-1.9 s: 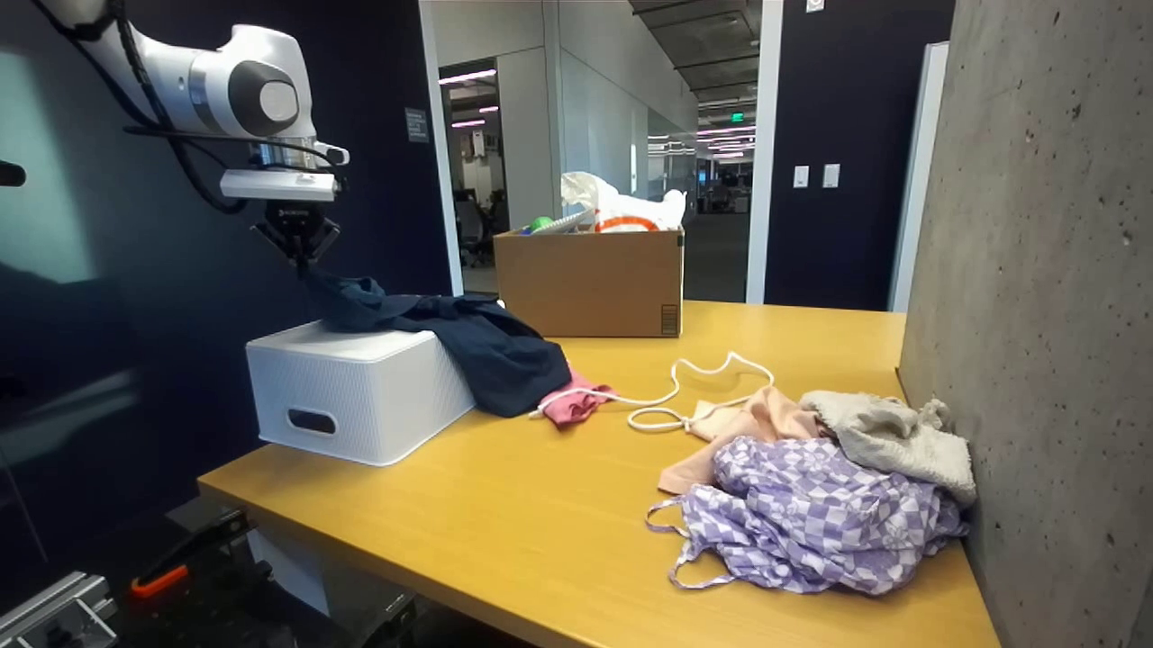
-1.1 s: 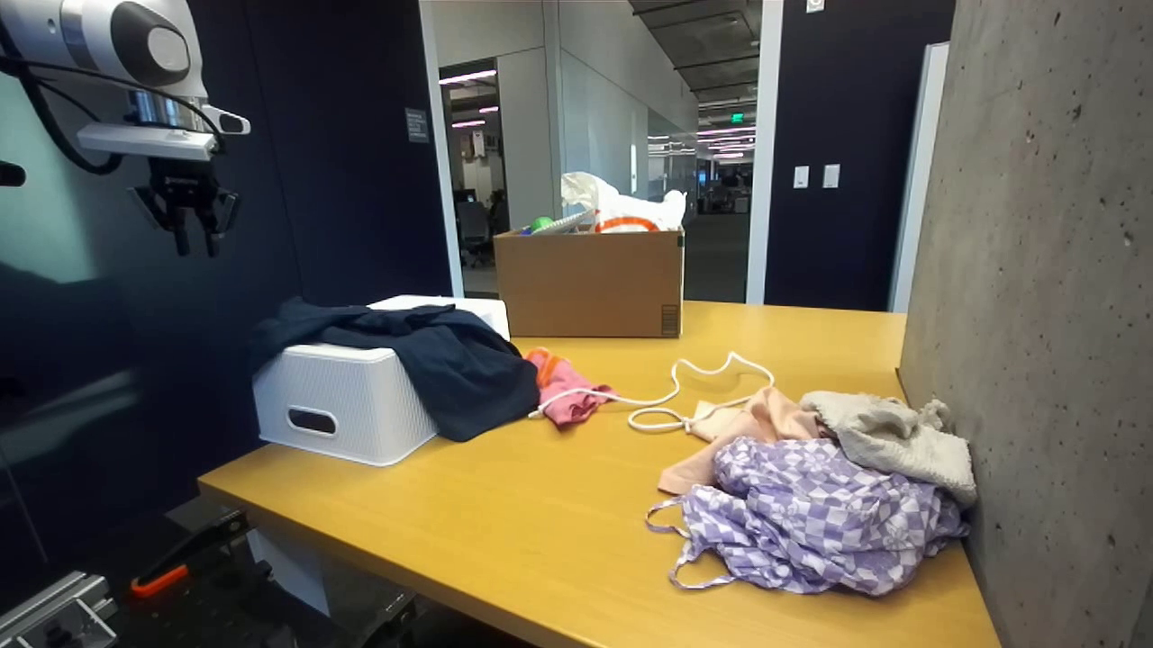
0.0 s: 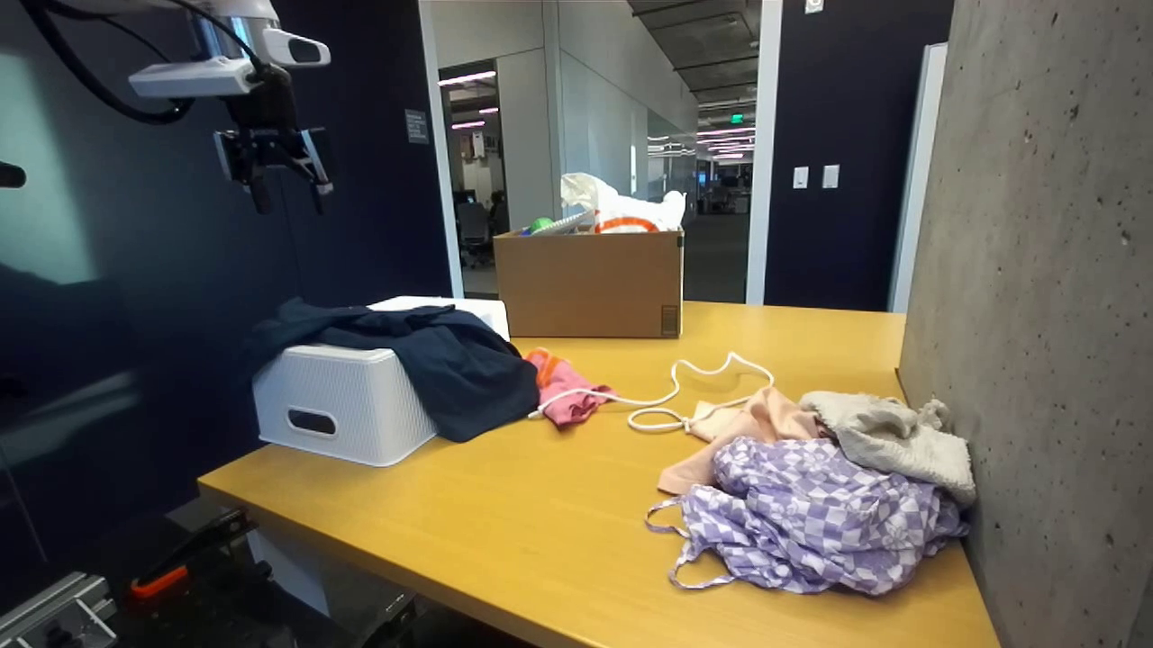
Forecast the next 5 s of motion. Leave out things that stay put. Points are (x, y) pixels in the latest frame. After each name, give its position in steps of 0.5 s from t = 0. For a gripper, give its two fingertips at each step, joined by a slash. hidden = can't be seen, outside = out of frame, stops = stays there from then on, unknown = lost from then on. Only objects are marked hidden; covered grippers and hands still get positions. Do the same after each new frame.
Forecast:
dark navy garment: (418, 356) (418, 356) (418, 356) (418, 356) (417, 355) (414, 353) (403, 344) (386, 332) (372, 322) (361, 319) (360, 330)
gripper: (326, 210)/(272, 209) (361, 286)/(311, 276) (364, 318)/(315, 304) (367, 319)/(318, 305) (351, 316)/(323, 308) (338, 307)/(336, 307) (324, 266)/(323, 265) (290, 238)/(289, 237) (281, 213)/(279, 213) (277, 190)/(277, 189) (255, 224)/(255, 223)

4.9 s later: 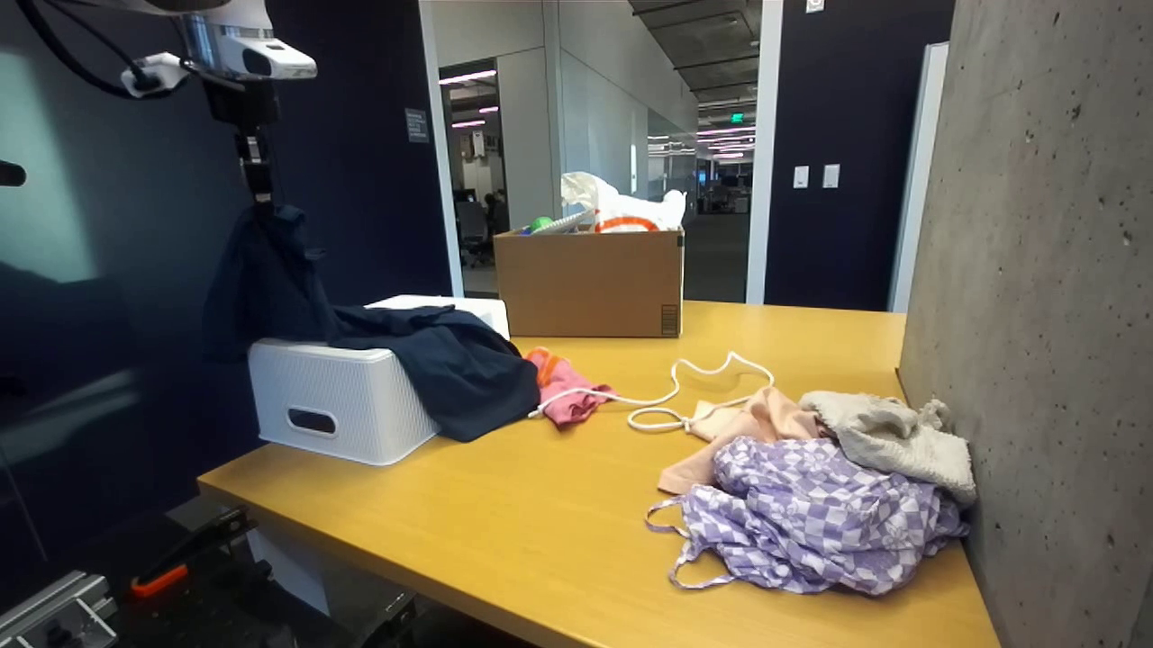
dark navy garment: (362, 328) (354, 337) (349, 347) (360, 357) (372, 366) stops
gripper: (270, 216)/(269, 216) (203, 247)/(204, 246) (193, 281)/(193, 281) (224, 313)/(236, 302) (269, 291)/(261, 272) (309, 311)/(268, 300) (398, 281)/(348, 285) (445, 303)/(399, 303) (432, 312)/(388, 309) (414, 313)/(373, 304) (410, 300)/(369, 290)

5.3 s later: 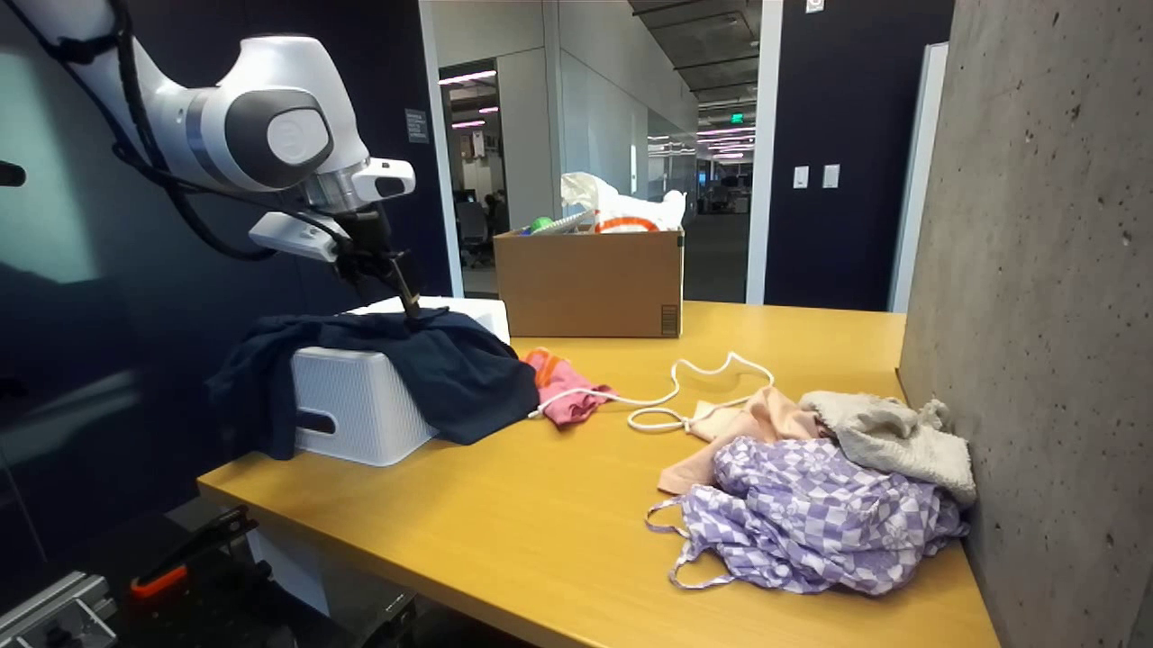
gripper: (415, 315)/(374, 304) (421, 328)/(379, 316) (424, 333)/(388, 322) (414, 332)/(402, 328) (405, 309)/(404, 309) (429, 280)/(427, 280) (440, 271)/(439, 271) (420, 268)/(418, 268) (425, 253)/(423, 253) (422, 259)/(421, 260) (421, 238)/(405, 242)

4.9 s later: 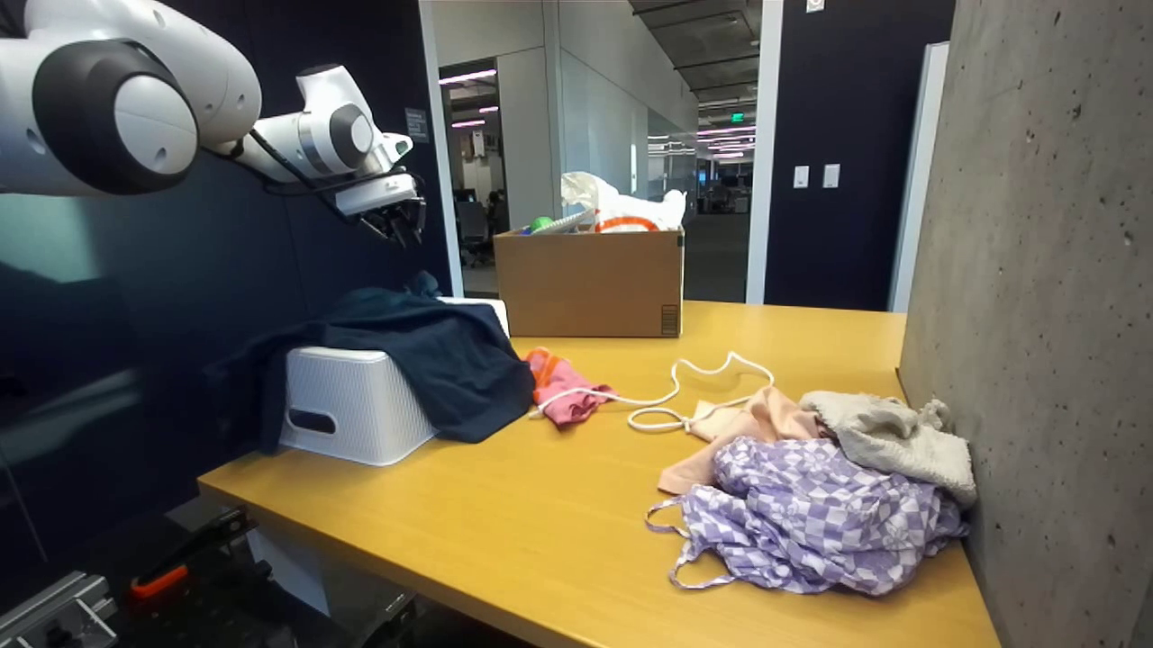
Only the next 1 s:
gripper: (421, 243)/(408, 246) (414, 199)/(378, 209) (382, 124)/(338, 135)

